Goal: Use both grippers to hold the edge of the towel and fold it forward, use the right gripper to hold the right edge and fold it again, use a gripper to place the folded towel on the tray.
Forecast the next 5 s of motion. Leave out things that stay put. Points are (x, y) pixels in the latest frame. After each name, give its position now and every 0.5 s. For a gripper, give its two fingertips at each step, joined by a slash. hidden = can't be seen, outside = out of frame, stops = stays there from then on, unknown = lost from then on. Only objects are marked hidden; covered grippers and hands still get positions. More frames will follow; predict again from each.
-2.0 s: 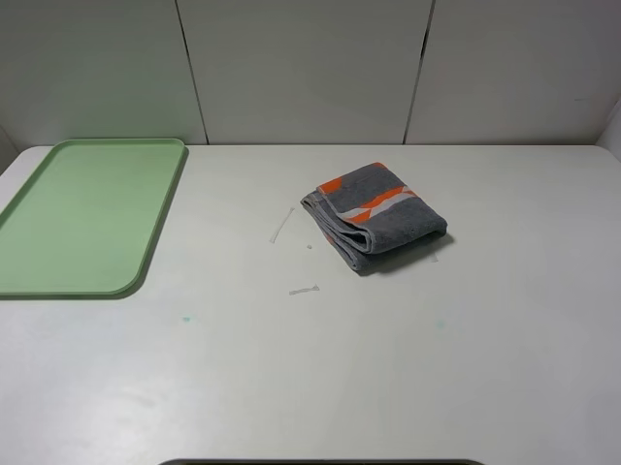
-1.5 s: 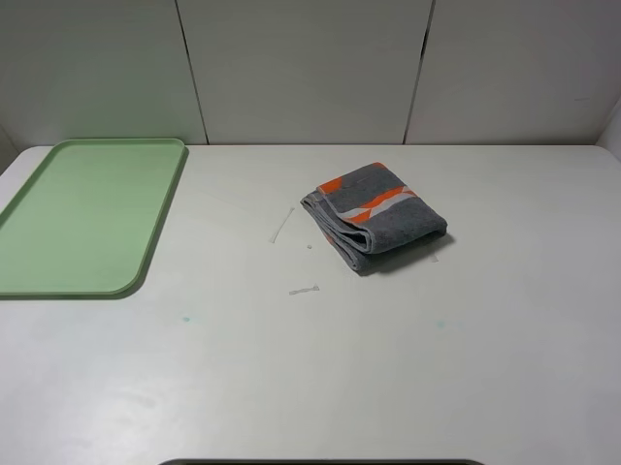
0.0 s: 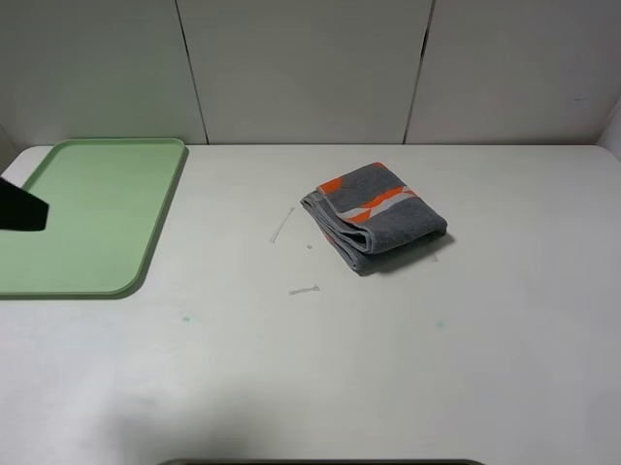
left gripper: (0, 218)/(46, 218) (92, 210)/(146, 216) (183, 201)/(246, 214) (265, 190)/(330, 214) (300, 198)/(360, 229) (303, 217)/(360, 239) (307, 227)/(362, 243) (319, 229)/(356, 240) (332, 229)/(347, 235) (334, 229)/(345, 234) (327, 235)/(338, 241)

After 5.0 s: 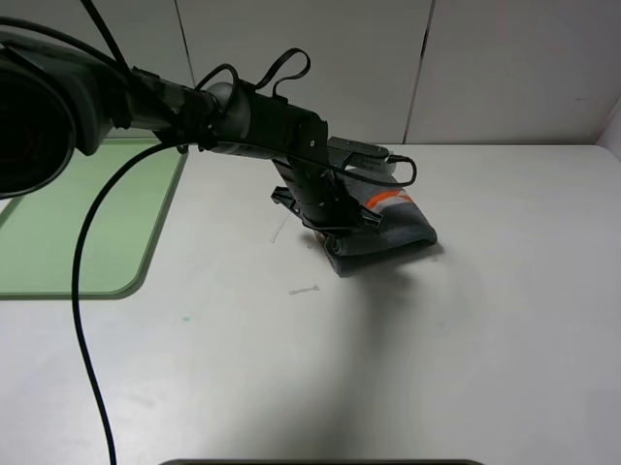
gray towel with orange and white pattern: (370, 221) (356, 241) (348, 251) (347, 256) (351, 260) (358, 259) (367, 257) (357, 252) (327, 240) (284, 224) (223, 202)
left gripper: (327, 235)/(338, 241) (311, 247)/(322, 255) (300, 258)/(311, 265) (274, 260)/(313, 276) (262, 262)/(323, 283) (275, 264)/(337, 282) (302, 269)/(343, 282) (311, 265)/(324, 274) (284, 247)/(296, 255) (245, 223)/(256, 230) (190, 192)/(201, 198)

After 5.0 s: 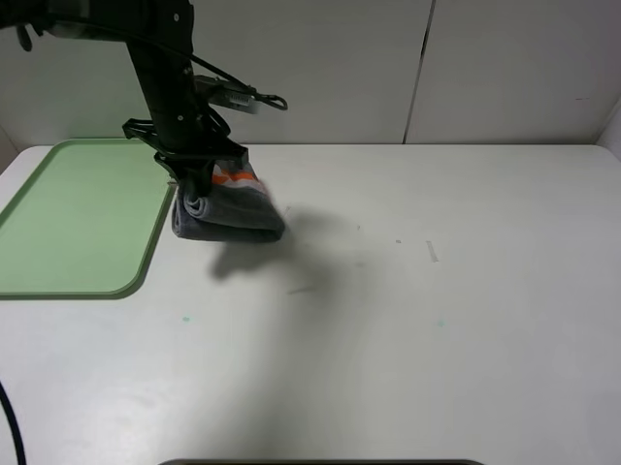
gray towel with orange and white pattern: (223, 202) (176, 199) (135, 199) (93, 199) (75, 206) (70, 217) stops
left gripper: (190, 192)/(201, 198) (143, 185)/(154, 191) (97, 188)/(110, 193) (52, 191)/(65, 195) (23, 190)/(57, 197) (2, 186)/(70, 200) (0, 180)/(66, 195) (0, 137)/(45, 150) outside outside outside

